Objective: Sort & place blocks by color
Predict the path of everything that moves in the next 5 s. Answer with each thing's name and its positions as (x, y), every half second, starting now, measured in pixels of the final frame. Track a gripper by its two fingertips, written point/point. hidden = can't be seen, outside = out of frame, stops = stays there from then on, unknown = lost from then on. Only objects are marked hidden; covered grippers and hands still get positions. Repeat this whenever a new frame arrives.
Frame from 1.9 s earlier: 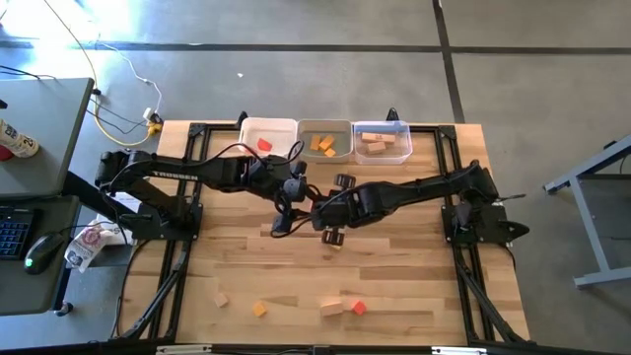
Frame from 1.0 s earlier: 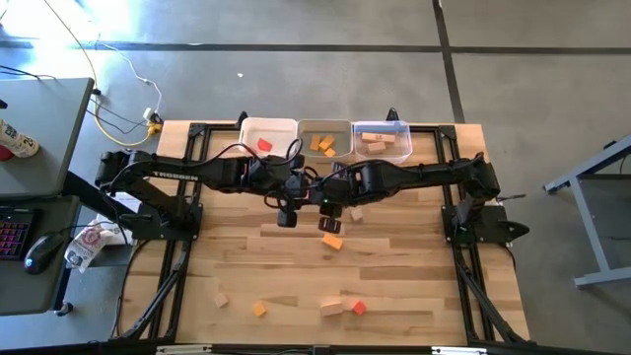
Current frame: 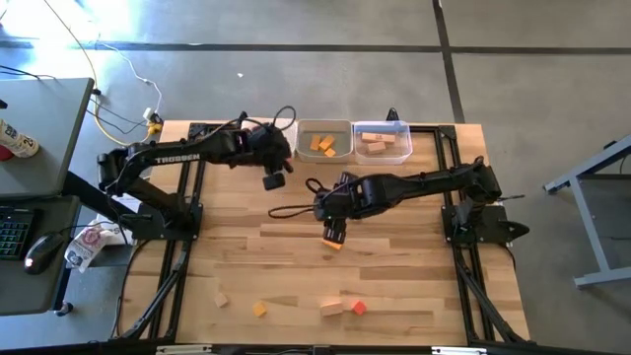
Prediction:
wide red block: (286, 158) hidden hidden (270, 134) stops
robot's left gripper: (282, 154)/(283, 160) (269, 137)/(273, 142) (265, 137)/(269, 142) (260, 134)/(268, 141) (255, 137)/(264, 145) (260, 163)/(267, 173) (265, 186)/(271, 198) stops
robot's right gripper: (327, 217)/(331, 201) (333, 226)/(338, 209) (333, 227)/(339, 211) (335, 237)/(340, 221) (338, 260)/(342, 243) (337, 294)/(336, 274) (337, 309)/(335, 290) (337, 318)/(334, 300) (336, 318)/(334, 300) (332, 316)/(330, 301) (333, 314)/(332, 304)

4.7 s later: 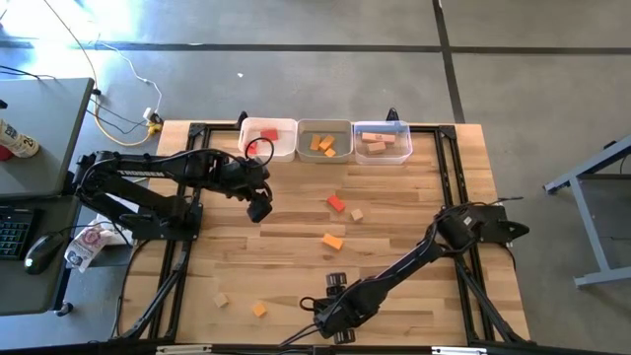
robot's left gripper: (265, 188)/(271, 200) (264, 188)/(271, 200) (264, 185)/(270, 197) (262, 190)/(268, 204) (261, 211)/(265, 225) (259, 222)/(261, 237) (258, 223)/(261, 238) (257, 224)/(261, 238) (256, 227)/(261, 240) (253, 236)/(257, 249) (251, 250)/(257, 263)
robot's right gripper: (332, 316)/(330, 301) (333, 311)/(332, 304) (337, 277)/(336, 270) (339, 230)/(339, 223) (350, 190)/(351, 183) (367, 159)/(369, 152) (378, 135)/(381, 130) (380, 129)/(384, 124) (375, 140)/(379, 137) (375, 143)/(383, 136) (377, 139)/(386, 130)

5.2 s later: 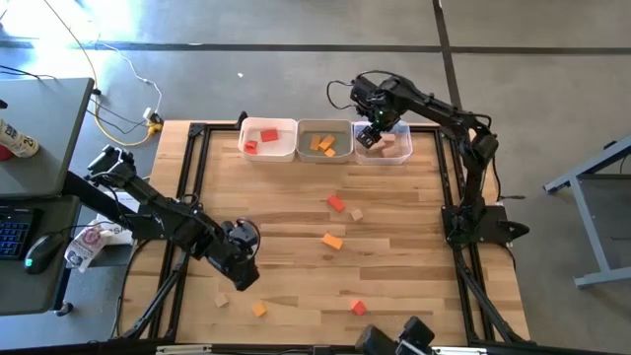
robot's left gripper: (250, 255)/(256, 267) (254, 270)/(261, 283) (255, 282)/(262, 295) (256, 292)/(263, 305) (257, 296)/(264, 309) (257, 301)/(264, 313) (255, 303)/(262, 315) (257, 304)/(261, 312) (264, 285)/(268, 291) (285, 242)/(288, 249) (298, 198)/(301, 205)
robot's right gripper: (374, 139)/(383, 130) (363, 149)/(372, 139) (359, 152)/(368, 142) (359, 152)/(368, 142) (359, 152)/(368, 142) (358, 152)/(367, 142) (358, 152)/(367, 142) (358, 152)/(367, 142) (356, 160)/(363, 148) (356, 165)/(362, 152) (358, 153)/(365, 139)

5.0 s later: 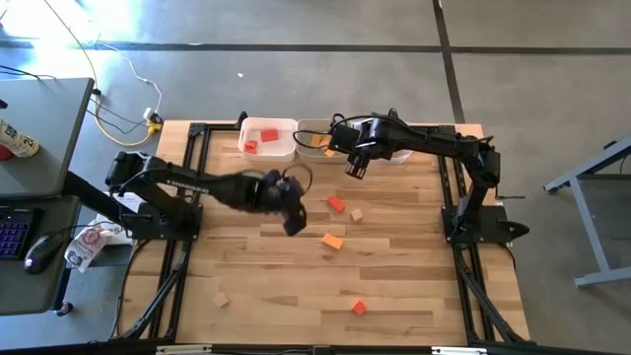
robot's left gripper: (298, 198)/(301, 205) (303, 164)/(306, 170) (304, 139)/(308, 144) (305, 134)/(310, 140) (301, 131)/(308, 140) (277, 114)/(286, 124) (269, 146)/(276, 158) (260, 146)/(269, 157) (254, 141)/(263, 152) (256, 151)/(264, 162) (261, 157)/(269, 165)
robot's right gripper: (358, 153)/(365, 139) (357, 156)/(364, 144) (354, 165)/(363, 153) (347, 178)/(356, 166) (342, 193)/(351, 181) (337, 202)/(345, 190) (336, 205)/(343, 194) (337, 210)/(344, 199) (339, 209)/(342, 204) (339, 208)/(341, 204) (330, 208)/(331, 203)

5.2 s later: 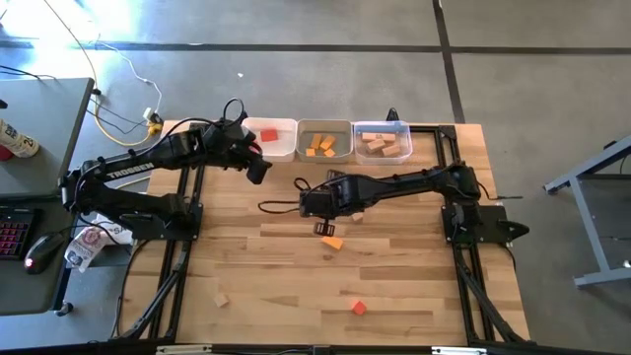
long red block: hidden hidden (294, 185) (295, 184) (296, 183) (297, 181) (294, 178) (288, 175) (283, 166) (276, 141) (276, 140)
robot's left gripper: (263, 157)/(271, 164) (276, 166)/(284, 173) (290, 176)/(297, 185) (294, 178)/(299, 184) (297, 180)/(298, 182) (297, 180)/(298, 182) (296, 180)/(297, 182) (295, 180)/(296, 182) (275, 163)/(277, 165) (262, 142)/(264, 143) (265, 141)/(267, 142)
robot's right gripper: (321, 204)/(322, 198) (306, 191)/(307, 185) (301, 187)/(302, 181) (302, 187)/(302, 181) (303, 184)/(304, 177) (303, 184)/(304, 176) (305, 184)/(306, 176) (304, 184)/(306, 176) (311, 182)/(313, 174) (321, 204)/(322, 196) (340, 210)/(342, 202)

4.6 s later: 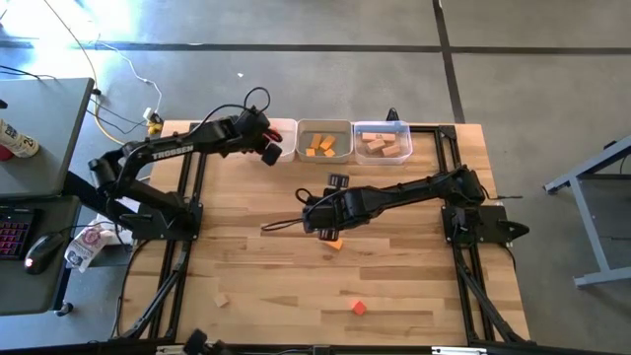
long red block: (275, 136) (277, 141) (279, 146) stops
robot's left gripper: (264, 139)/(266, 141) (265, 141)/(267, 143) (262, 141)/(270, 146) (267, 146)/(273, 153) (271, 171)/(276, 180) (271, 172)/(276, 181) (271, 172)/(276, 181) (271, 172)/(276, 181) (271, 172)/(276, 181) (270, 173)/(275, 182) (268, 180)/(272, 190)
robot's right gripper: (323, 206)/(325, 198) (346, 209)/(348, 201) (361, 199)/(363, 191) (361, 197)/(362, 189) (381, 196)/(382, 188) (378, 207)/(378, 199) (367, 214)/(364, 201) (363, 220)/(358, 207) (360, 223)/(355, 211) (359, 221)/(358, 216) (371, 194)/(371, 188)

